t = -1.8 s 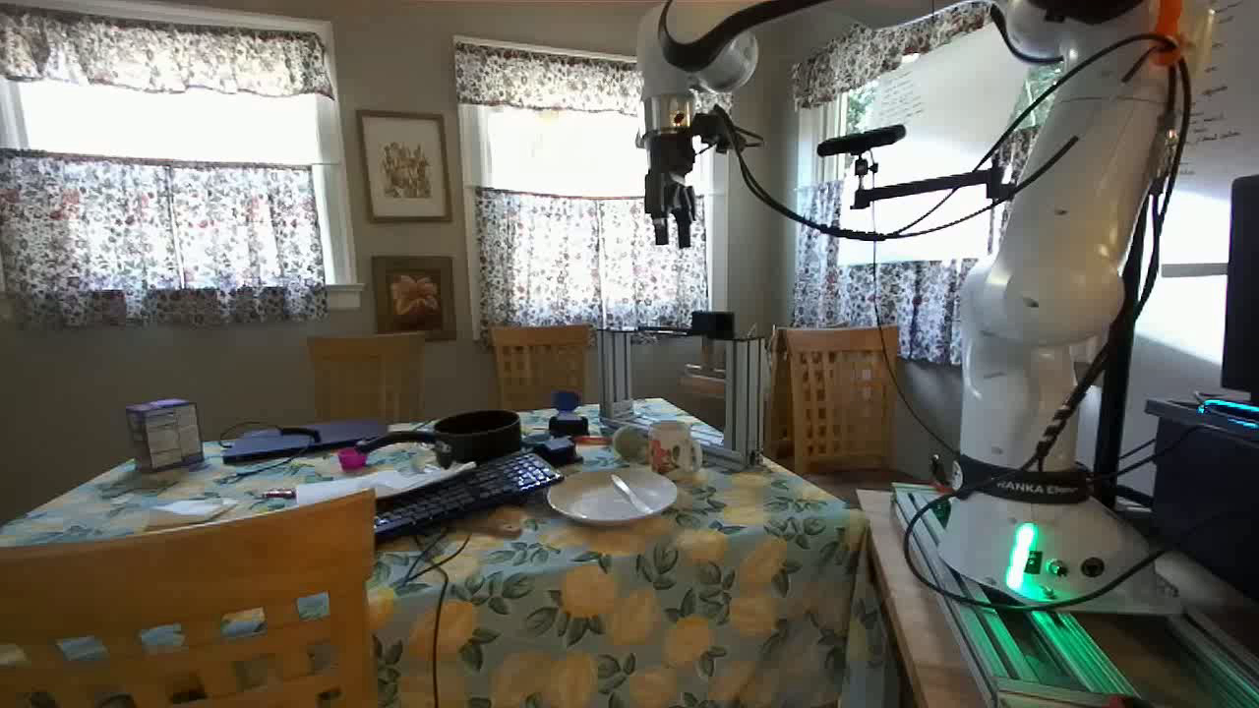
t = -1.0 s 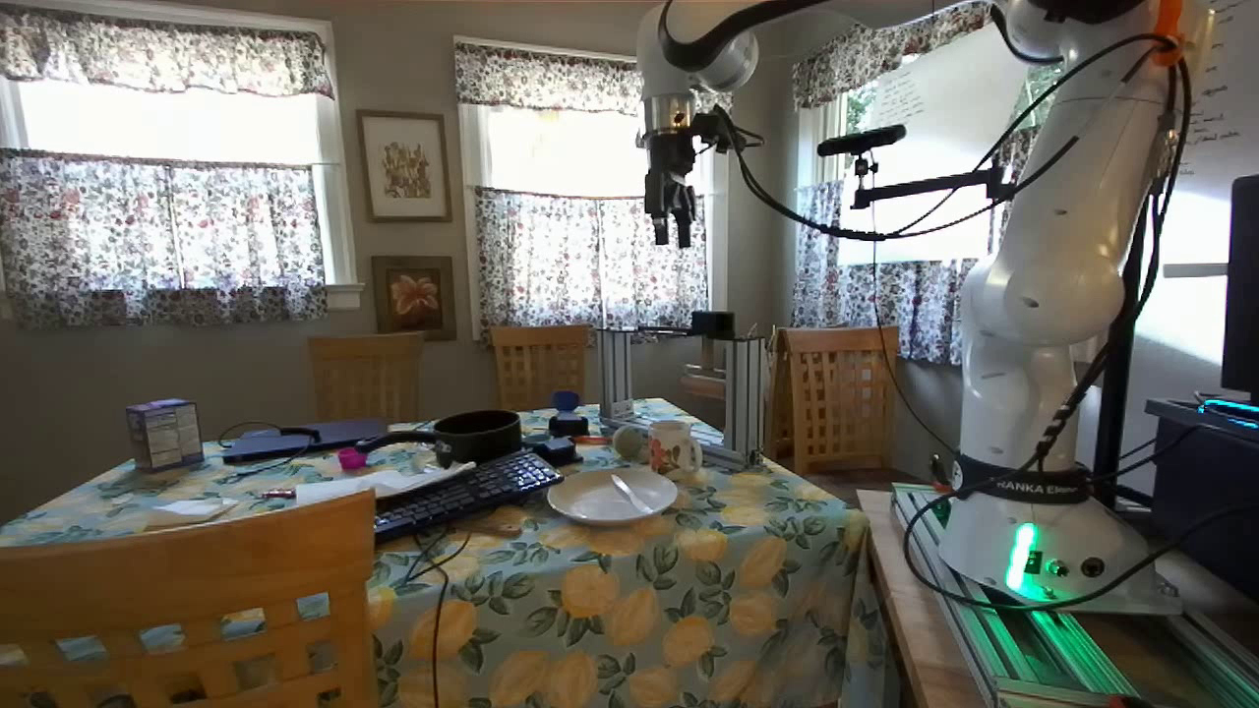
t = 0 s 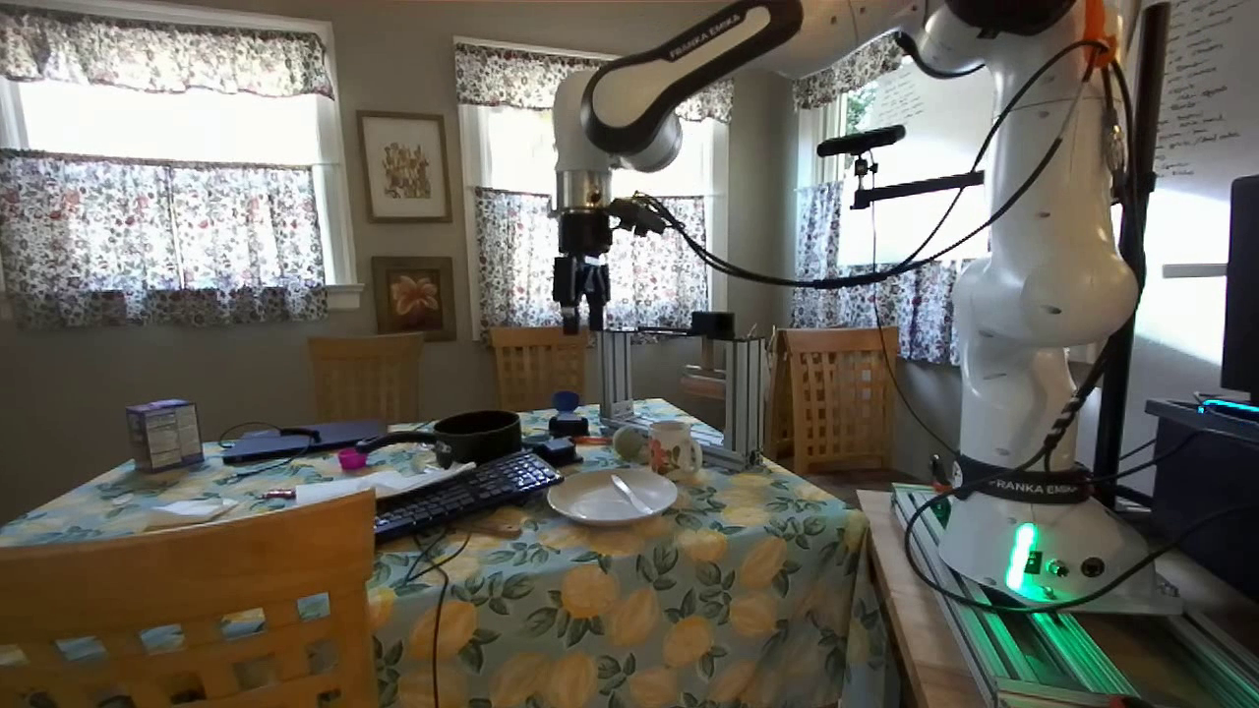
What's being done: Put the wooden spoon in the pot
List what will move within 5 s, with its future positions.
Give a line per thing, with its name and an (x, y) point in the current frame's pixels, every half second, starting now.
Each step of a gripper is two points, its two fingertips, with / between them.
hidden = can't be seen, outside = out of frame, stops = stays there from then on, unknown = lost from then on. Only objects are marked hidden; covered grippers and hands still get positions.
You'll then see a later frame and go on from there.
gripper: (596, 328)/(573, 332) (575, 398)/(551, 409) (567, 410)/(541, 422) (554, 436)/(523, 448) (527, 480)/(495, 496) (507, 490)/(476, 509) (509, 498)/(479, 519) (515, 504)/(491, 523) (510, 513)/(489, 530) stops

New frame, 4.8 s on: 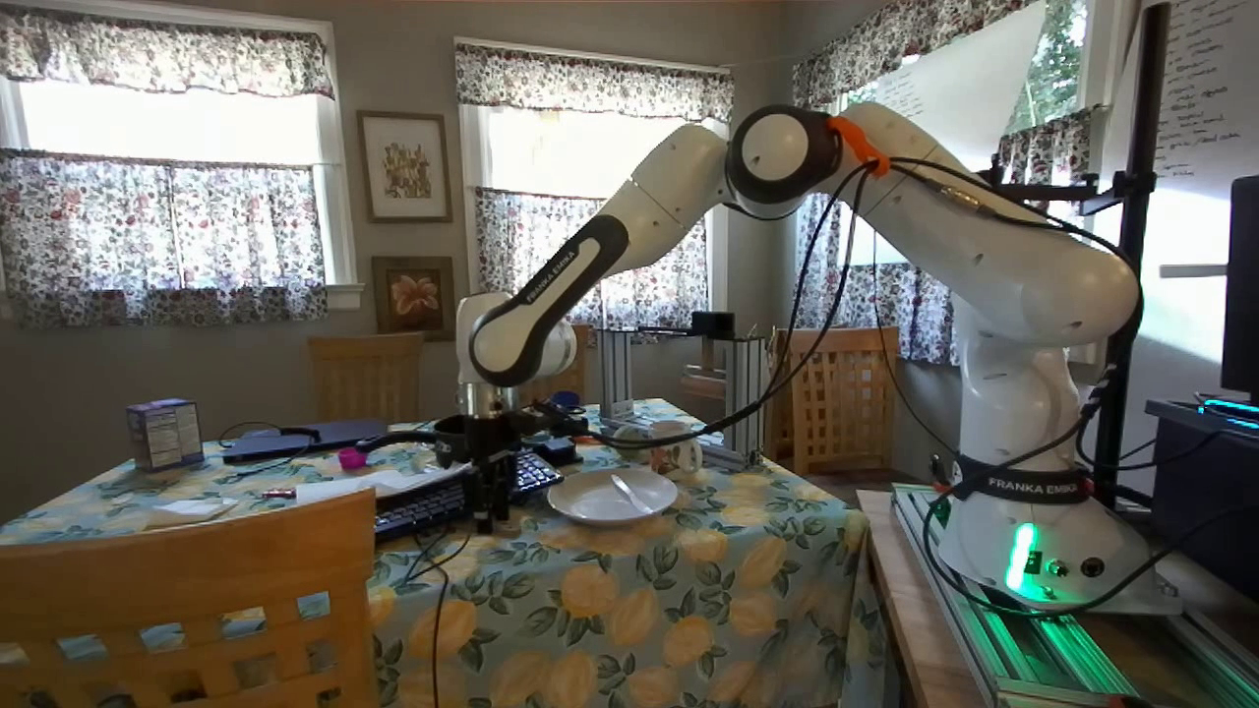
wooden spoon: (452, 535) (452, 535) (452, 534) (454, 527) (461, 514) (466, 504) (465, 494) (481, 489) (490, 472) (496, 447) (501, 411)
white paper: (386, 484) (386, 484) (386, 484) (392, 484) (406, 484) (417, 485) stops
gripper: (502, 518)/(486, 531) (505, 521)/(492, 533) (502, 525)/(494, 532) (511, 517)/(501, 524) (530, 505)/(518, 510) (533, 485)/(521, 490) (531, 458)/(517, 461) (545, 443)/(530, 443) (545, 430)/(529, 428) (553, 397)/(537, 393) (561, 357)/(545, 350)

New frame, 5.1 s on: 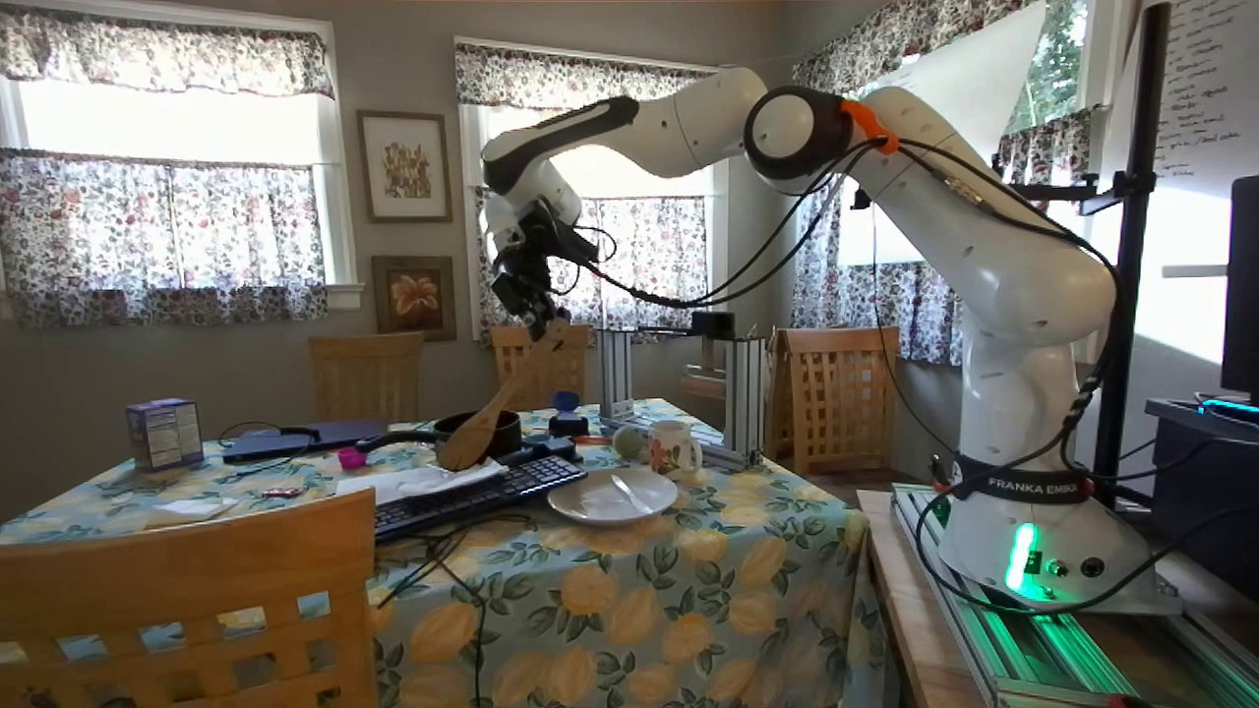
wooden spoon: (496, 403) (485, 382) (486, 368) (500, 371) (507, 386) (506, 399) (497, 410) (493, 416) stops
gripper: (559, 348)/(542, 341) (536, 345)/(519, 337) (518, 359)/(502, 353) (527, 365)/(512, 360) (529, 386)/(514, 383) (531, 396)/(515, 394) (518, 411)/(503, 410) (516, 410)/(501, 410) (515, 419)/(500, 420) (517, 413)/(501, 413) (516, 395)/(477, 394)

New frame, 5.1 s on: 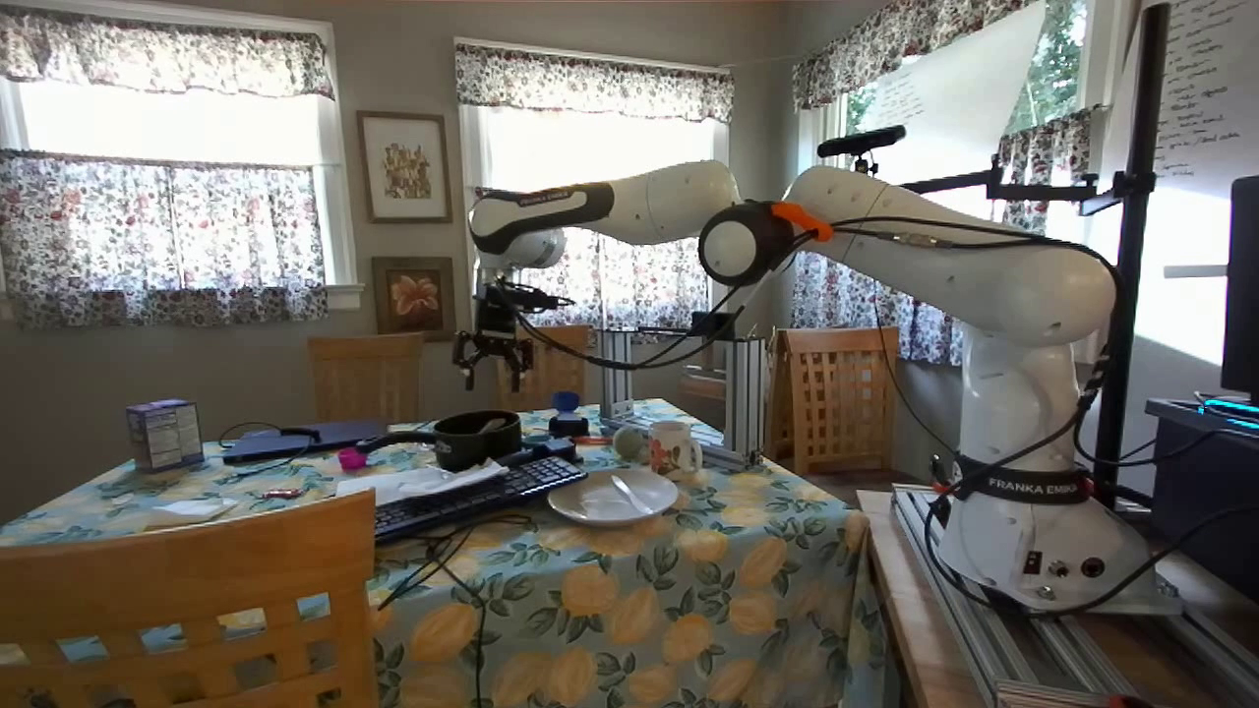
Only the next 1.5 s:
gripper: (515, 392)/(474, 391) (514, 357)/(471, 360) (522, 330)/(482, 338) (523, 332)/(483, 339)

